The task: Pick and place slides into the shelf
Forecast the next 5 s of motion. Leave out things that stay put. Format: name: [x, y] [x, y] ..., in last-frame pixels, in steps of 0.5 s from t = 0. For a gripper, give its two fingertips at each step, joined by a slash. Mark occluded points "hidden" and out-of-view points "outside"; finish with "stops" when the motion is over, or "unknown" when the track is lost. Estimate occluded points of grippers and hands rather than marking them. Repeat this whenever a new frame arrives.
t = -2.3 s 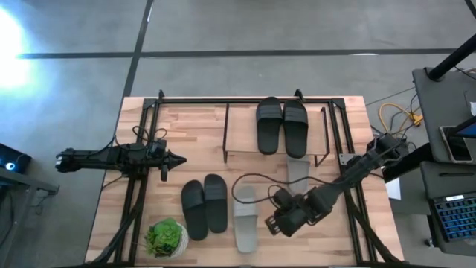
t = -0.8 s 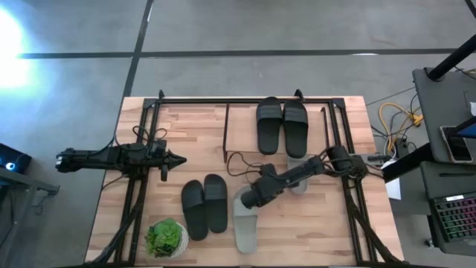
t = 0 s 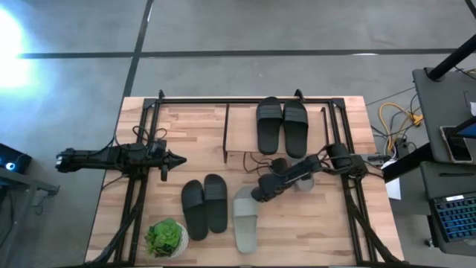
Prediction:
light gray slide: [245, 219] [245, 219] [245, 219] [245, 219] [245, 218] [245, 218] [250, 211] [262, 195] [273, 188] [284, 182] [286, 180]
robot's right gripper: [294, 170]/[294, 170] [296, 167]/[296, 167] [284, 178]/[284, 178] [259, 216]/[260, 215] [251, 221]/[253, 210] [245, 221]/[246, 210] [247, 210]/[248, 200] [270, 178]/[271, 177] [290, 169]/[290, 169] [292, 170]/[294, 167] [289, 173]/[293, 166]

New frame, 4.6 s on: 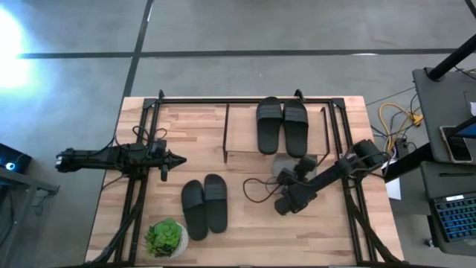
light gray slide: [286, 181] [286, 180] [286, 180] [286, 180] [286, 178] [284, 168] [283, 162] stops
robot's right gripper: [293, 170]/[296, 166] [289, 174]/[293, 167] [299, 202]/[302, 199] [304, 221]/[304, 221] [291, 215]/[291, 215] [284, 196]/[284, 196] [279, 196]/[279, 196] [270, 209]/[270, 208] [263, 210]/[263, 210] [253, 213]/[254, 212] [244, 205]/[245, 205]

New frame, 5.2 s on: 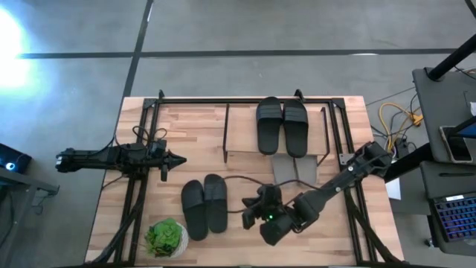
robot's right gripper: [243, 199]/[243, 199] [236, 194]/[236, 194] [232, 199]/[232, 199] [222, 202]/[222, 202] [224, 200]/[224, 200] [223, 199]/[223, 199] [224, 200]/[224, 200] [252, 183]/[252, 183] [264, 179]/[264, 179] [250, 191]/[250, 191] [236, 205]/[236, 205]

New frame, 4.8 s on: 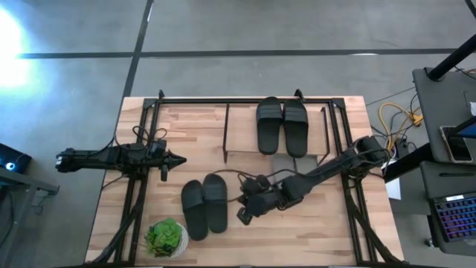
black slide: [216, 203] [216, 203] [216, 203] [216, 203] [216, 203] [216, 202] [218, 198] [231, 195] [245, 193] [256, 189] [259, 183]
robot's right gripper: [237, 200]/[237, 200] [230, 207]/[231, 204] [218, 213]/[219, 203] [214, 215]/[215, 205] [213, 202]/[215, 193] [218, 200]/[219, 192] [218, 190]/[219, 185] [227, 190]/[227, 190] [252, 196]/[253, 196] [263, 174]/[263, 174] [265, 173]/[265, 173]

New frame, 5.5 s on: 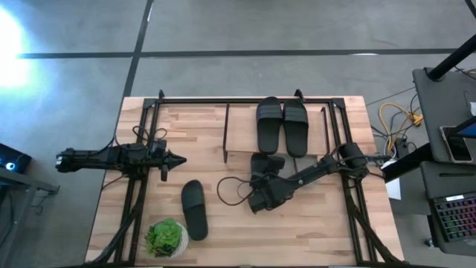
robot's left gripper: [186, 160]/[186, 160] [186, 160]/[186, 160] [186, 160]/[186, 160] [186, 160]/[186, 160] [186, 160]/[186, 160] [186, 158]/[186, 158] [174, 137]/[174, 137] [208, 174]/[208, 174] [201, 178]/[201, 178] [204, 208]/[204, 208] [205, 221]/[205, 221]
robot's right gripper: [265, 170]/[266, 168] [267, 178]/[270, 171] [239, 218]/[239, 209] [218, 214]/[217, 203] [245, 204]/[249, 192] [279, 202]/[283, 191] [286, 181]/[291, 172] [283, 176]/[289, 168] [283, 177]/[289, 169] [286, 179]/[292, 170] [289, 178]/[294, 168]

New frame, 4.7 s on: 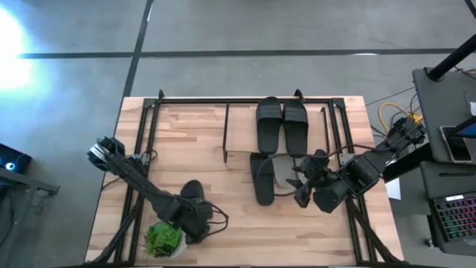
black slide: [194, 210] [194, 210] [194, 210] [194, 210] [194, 210] [197, 208] [212, 199] [233, 188] [239, 183] stops
robot's left gripper: [203, 219]/[203, 219] [205, 219]/[205, 221] [199, 204]/[202, 211] [197, 201]/[200, 207] [195, 200]/[198, 207] [196, 191]/[198, 196] [222, 193]/[222, 193] [242, 170]/[242, 170] [240, 163]/[240, 163] [239, 162]/[239, 162] [242, 163]/[243, 168]
robot's right gripper: [287, 179]/[292, 170] [289, 177]/[295, 167] [290, 177]/[296, 167] [292, 176]/[298, 166] stops

